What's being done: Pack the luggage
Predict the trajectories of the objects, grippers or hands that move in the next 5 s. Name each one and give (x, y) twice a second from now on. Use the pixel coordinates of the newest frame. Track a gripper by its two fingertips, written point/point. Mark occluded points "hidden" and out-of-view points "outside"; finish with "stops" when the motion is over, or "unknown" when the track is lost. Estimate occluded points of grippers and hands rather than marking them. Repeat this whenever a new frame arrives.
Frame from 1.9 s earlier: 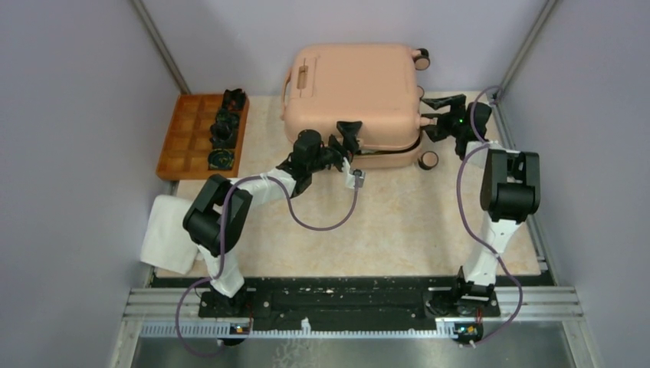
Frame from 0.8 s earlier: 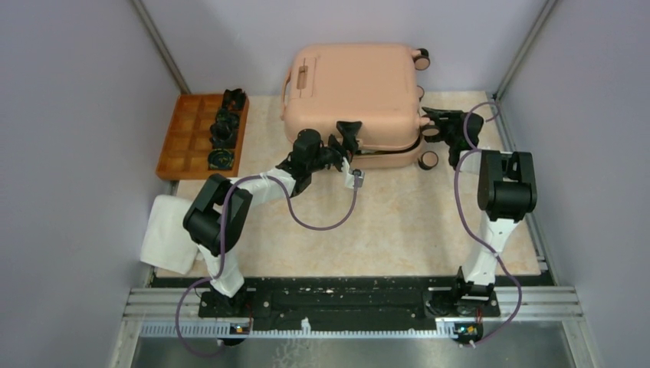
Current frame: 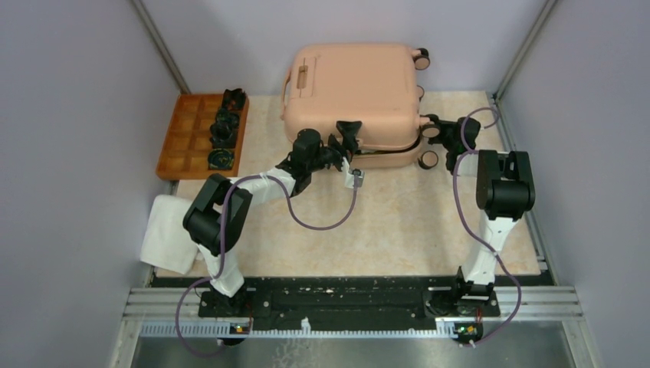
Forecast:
robot's left gripper: (359, 122)/(355, 144) (359, 122)/(355, 144) (359, 122)/(354, 144) (359, 122)/(354, 144) (359, 123)/(354, 144) (359, 123)/(354, 144) (360, 122)/(356, 144) (362, 115)/(358, 138) (359, 114)/(356, 137) (358, 115)/(355, 138) (348, 114)/(345, 138)
robot's right gripper: (420, 117)/(420, 118) (424, 120)/(424, 121) (427, 125)/(427, 126) (424, 123)/(422, 130) (422, 126)/(422, 126) (422, 134)/(422, 135) (424, 143)/(423, 147) (444, 126)/(473, 131) (452, 132)/(466, 147) (424, 137)/(425, 138) (401, 141)/(402, 142)

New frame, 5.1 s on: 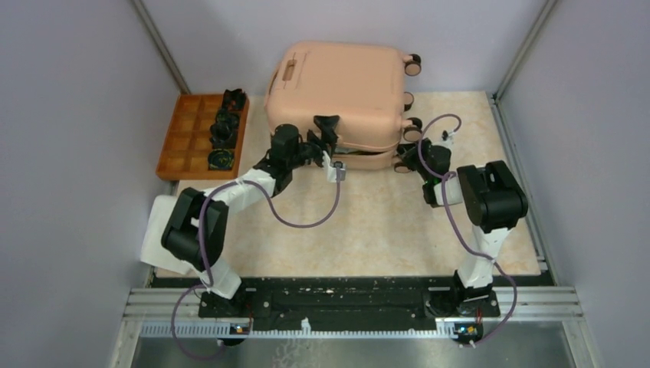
pink hard-shell suitcase: (339, 105) (318, 113) (309, 117) stops
robot's left gripper: (338, 116)/(335, 140) (286, 126)/(289, 155) (275, 99)/(289, 132) (226, 110)/(248, 129) (198, 120)/(222, 133) (199, 123)/(223, 136) (199, 124)/(223, 135) (199, 124)/(223, 136) (208, 130)/(228, 140) (214, 130)/(232, 140) (219, 134)/(235, 143)
robot's right gripper: (394, 145)/(394, 146) (347, 177)/(359, 184) (390, 154)/(415, 150) (380, 179)/(395, 163) (365, 169)/(377, 154) (363, 162)/(369, 152) (358, 165)/(365, 155) (360, 161)/(362, 158) (362, 159)/(362, 159) (359, 163)/(359, 163) (349, 177)/(349, 176)

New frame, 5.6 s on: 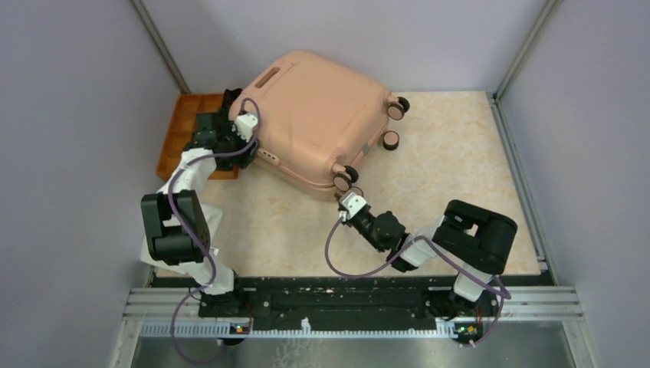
robot's left gripper: (243, 149)/(256, 159) (273, 161)/(283, 171) (257, 142)/(272, 159) (218, 125)/(239, 136) (225, 132)/(244, 143) (270, 157)/(279, 175) (267, 163)/(275, 180) (266, 162)/(273, 180) (293, 188)/(293, 208) (318, 201)/(309, 218) (321, 195)/(311, 211)
robot's right gripper: (335, 193)/(335, 193) (321, 185)/(322, 185) (328, 183)/(347, 174) (364, 166)/(388, 167) (373, 180)/(398, 184) (378, 186)/(392, 197) (373, 173)/(375, 178) (372, 173)/(372, 177) (369, 174)/(369, 179) (363, 180)/(362, 183) (364, 175)/(363, 179)

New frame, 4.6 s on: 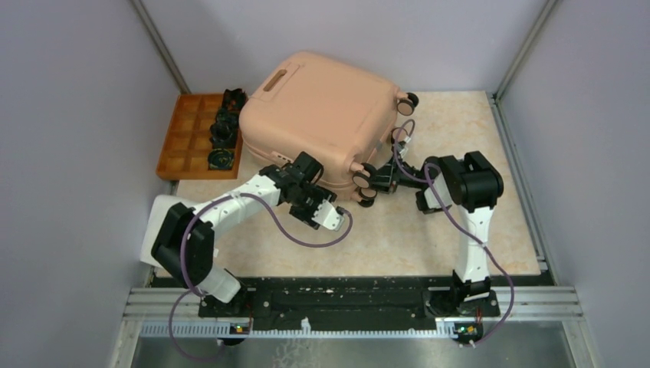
robot's left gripper: (320, 200)/(310, 216) (320, 194)/(310, 210) (322, 191)/(313, 205) (328, 196)/(320, 206) (329, 194)/(323, 203) (325, 192)/(321, 200) (327, 190)/(323, 198) (320, 174)/(315, 193) (300, 156)/(299, 178) (280, 103)/(287, 126) (273, 113)/(273, 136)
robot's right gripper: (363, 179)/(362, 183) (364, 175)/(363, 178) (364, 178)/(364, 178) (365, 178)/(365, 178) (363, 177)/(363, 177) (356, 176)/(356, 176) (352, 187)/(353, 188) (377, 184)/(397, 177) (381, 182)/(404, 175) (381, 181)/(403, 173) (375, 181)/(396, 172)

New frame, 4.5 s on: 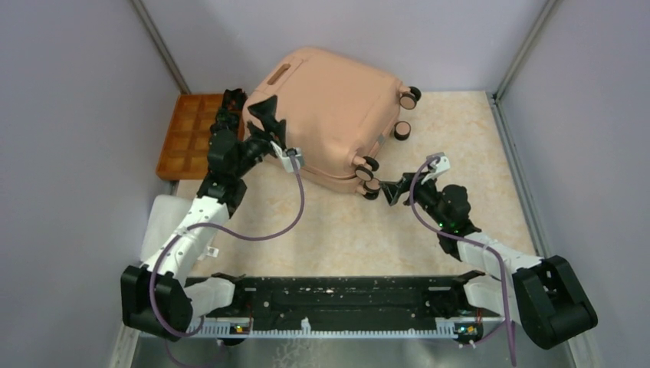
robot's left gripper: (278, 99)/(286, 121) (273, 113)/(273, 137) (278, 118)/(275, 140) (282, 120)/(280, 144) (292, 122)/(295, 146) (297, 118)/(302, 143) (282, 56)/(296, 79) (286, 117)/(293, 146) (260, 127)/(272, 153) (270, 135)/(274, 160) (295, 140)/(294, 159)
robot's right gripper: (381, 181)/(403, 173) (374, 181)/(395, 171) (373, 177)/(394, 168) (375, 176)/(397, 169) (377, 186)/(401, 174) (380, 173)/(405, 160) (395, 175)/(414, 172) (386, 157)/(397, 154) (378, 156)/(382, 158) (383, 136)/(383, 140) (383, 146)/(391, 151)

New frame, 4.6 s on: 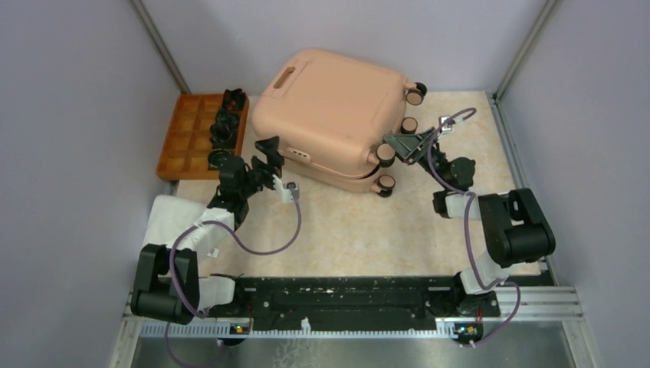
pink hard-shell suitcase: (332, 119) (336, 115) (340, 112) (344, 109) (349, 108) stops
robot's left gripper: (280, 139)/(281, 161) (298, 137)/(296, 156) (305, 123)/(305, 145) (318, 116)/(318, 140) (330, 112)/(330, 137) (331, 111)/(331, 136) (329, 107)/(330, 132) (297, 101)/(300, 120) (303, 123)/(300, 143) (308, 119)/(304, 134) (309, 112)/(308, 128)
robot's right gripper: (384, 135)/(383, 138) (379, 150)/(390, 156) (367, 166)/(381, 170) (365, 172)/(381, 174) (355, 154)/(367, 159) (354, 144)/(363, 150) (347, 133)/(355, 140) (345, 132)/(354, 140) (346, 134)/(355, 143) (346, 135)/(355, 144) (363, 156)/(379, 156)

